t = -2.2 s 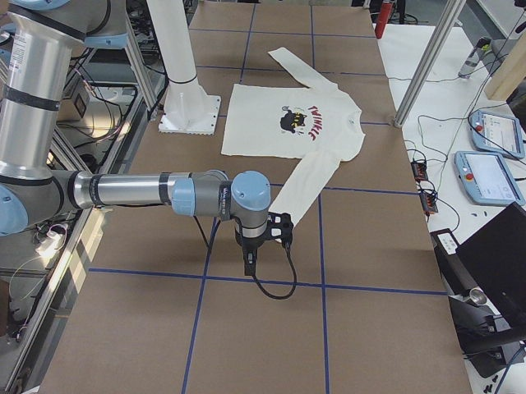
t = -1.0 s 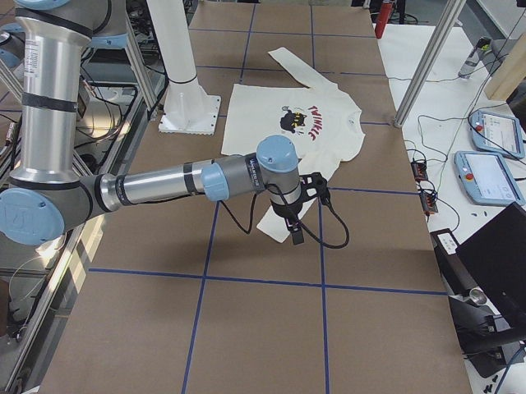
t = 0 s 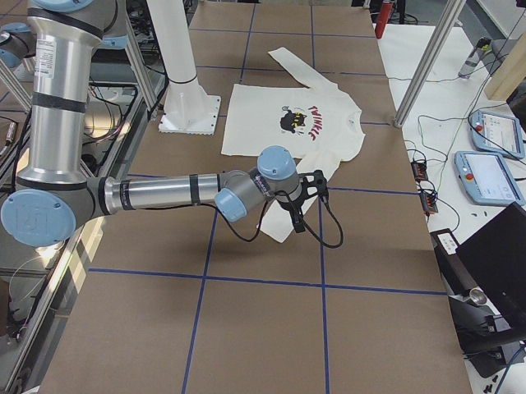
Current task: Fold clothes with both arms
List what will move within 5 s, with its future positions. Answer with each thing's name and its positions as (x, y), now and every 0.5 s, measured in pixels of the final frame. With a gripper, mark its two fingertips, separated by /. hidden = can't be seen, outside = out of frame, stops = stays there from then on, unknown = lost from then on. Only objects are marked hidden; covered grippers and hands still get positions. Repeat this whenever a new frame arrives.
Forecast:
cream long-sleeve cat-print shirt: (296, 129) (296, 129) (296, 129) (296, 129) (296, 129) (296, 128) (296, 126) (295, 123) (293, 119) stops
robot's right gripper: (296, 202)/(302, 227) (292, 214)/(295, 236) (285, 228)/(287, 246) (282, 230)/(283, 245) (282, 235)/(283, 238) (286, 223)/(286, 223) (299, 179)/(299, 180) (324, 121)/(324, 121) (338, 78)/(338, 79) (328, 74)/(328, 74) (321, 69)/(321, 69)

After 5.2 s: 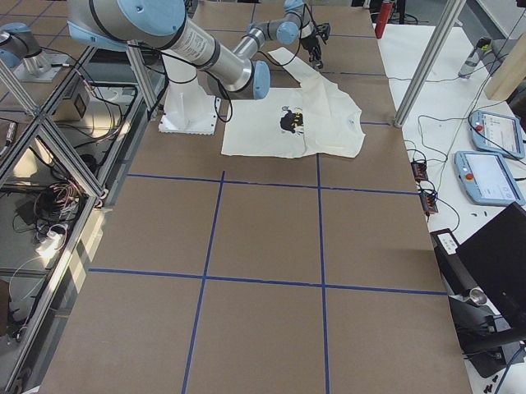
robot's left gripper: outside outside outside (309, 7)/(300, 14) (295, 27)/(287, 34) (284, 37)/(275, 44) (280, 44)/(270, 51) (277, 48)/(269, 54) (275, 50)/(268, 55) (273, 53)/(271, 54) (276, 52)/(275, 53)
robot's right gripper: (321, 68)/(321, 68) (324, 62)/(323, 68) (334, 56)/(332, 68) (343, 81)/(345, 95) (336, 134)/(345, 152) (305, 181)/(314, 202) (288, 195)/(295, 218) (287, 196)/(293, 220) stops

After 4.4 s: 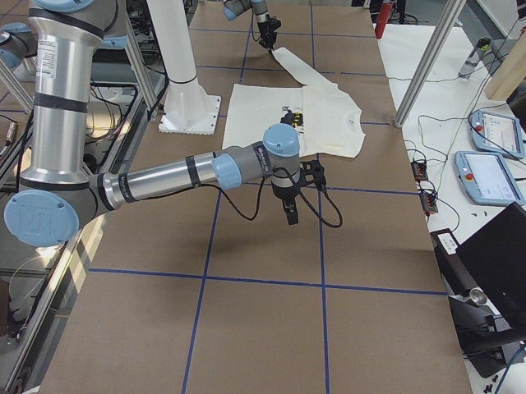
robot's left gripper: (274, 52)/(270, 55) (274, 53)/(273, 53) (296, 49)/(295, 49) (321, 54)/(321, 55) (333, 77)/(333, 78) (310, 109)/(310, 109) (308, 112)/(304, 117) (311, 93)/(304, 101) (310, 66)/(301, 73) (316, 42)/(305, 50) (318, 28)/(306, 35)
robot's right gripper: (286, 198)/(292, 222) (286, 198)/(292, 222) (286, 199)/(292, 223) (286, 199)/(293, 223) (287, 198)/(294, 222) (288, 198)/(294, 222) (288, 197)/(295, 220) (302, 174)/(311, 196) (308, 135)/(314, 153) (307, 114)/(310, 128) (311, 116)/(312, 126)

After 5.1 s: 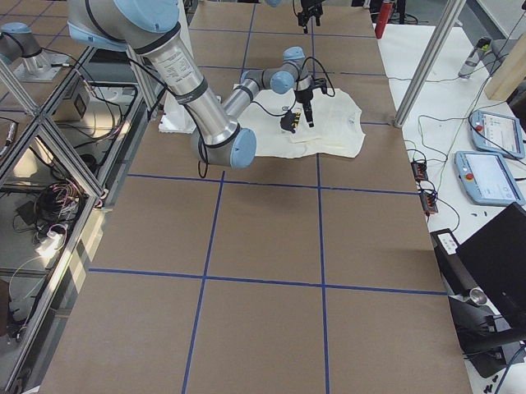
robot's left gripper: (318, 27)/(306, 34) (318, 27)/(306, 34) (318, 27)/(306, 34) (318, 28)/(306, 34) (318, 28)/(306, 35) (318, 28)/(306, 35) (318, 28)/(307, 35) (318, 28)/(307, 35) (317, 27)/(307, 34) (309, 27)/(302, 32) (289, 43)/(285, 46)
robot's right gripper: (310, 118)/(312, 127) (309, 124)/(310, 130) (307, 128)/(308, 133) (308, 132)/(308, 133) (309, 131)/(309, 131) (311, 136)/(311, 136) (316, 143)/(316, 144) (318, 147)/(319, 147) (315, 133)/(319, 141) (289, 122)/(288, 137) (258, 116)/(253, 133)

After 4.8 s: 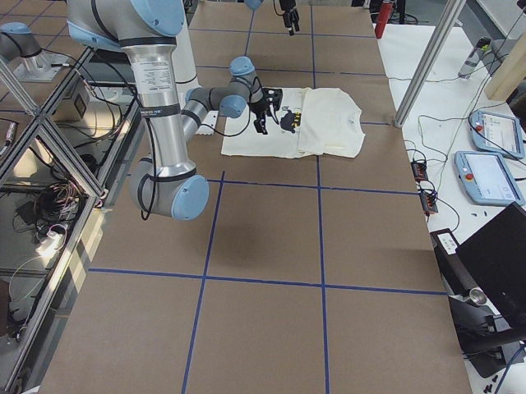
robot's left gripper: (297, 34)/(291, 38) (273, 59)/(271, 62) (252, 77)/(253, 80) (242, 82)/(243, 85) (238, 83)/(239, 86) (237, 85)/(237, 87) (236, 86)/(236, 88) (234, 88)/(234, 88) (234, 88)/(234, 88) (236, 87)/(236, 87) (239, 87)/(239, 87)
robot's right gripper: (268, 117)/(264, 134) (246, 117)/(239, 134) (245, 116)/(237, 133) (246, 116)/(238, 133) (246, 116)/(238, 133) (246, 117)/(238, 134) (246, 116)/(238, 133) (246, 117)/(238, 134) (242, 123)/(234, 140) (230, 136)/(223, 151) (226, 149)/(221, 158)

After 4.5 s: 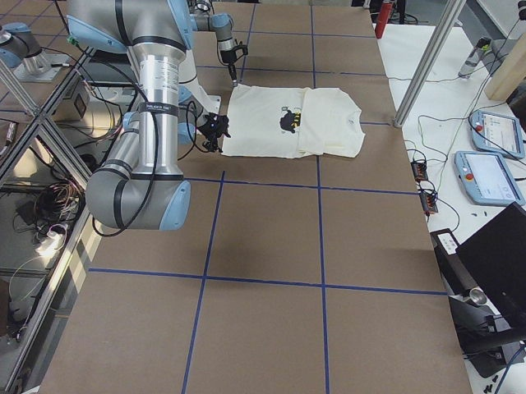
cream long-sleeve cat-print shirt: (292, 121) (292, 121) (292, 121) (292, 121) (292, 121) (291, 120) (287, 115) (283, 110) (287, 111) (293, 113) (300, 115)
robot's left gripper: (237, 87)/(237, 87) (240, 86)/(240, 87) (240, 86)/(240, 86) (239, 87)/(239, 87) (239, 87)/(239, 87) (239, 85)/(239, 85) (227, 59)/(227, 59) (236, 40)/(236, 40) (276, 46)/(276, 46) (308, 51)/(308, 51) (321, 69)/(321, 69)
robot's right gripper: (230, 138)/(222, 152) (226, 150)/(221, 158) (225, 149)/(220, 157) (226, 148)/(222, 156) (226, 152)/(225, 153) (228, 145)/(227, 145) (224, 120)/(223, 120) (233, 107)/(233, 108) (275, 108)/(275, 108) (307, 116)/(307, 116) (320, 129)/(320, 130)

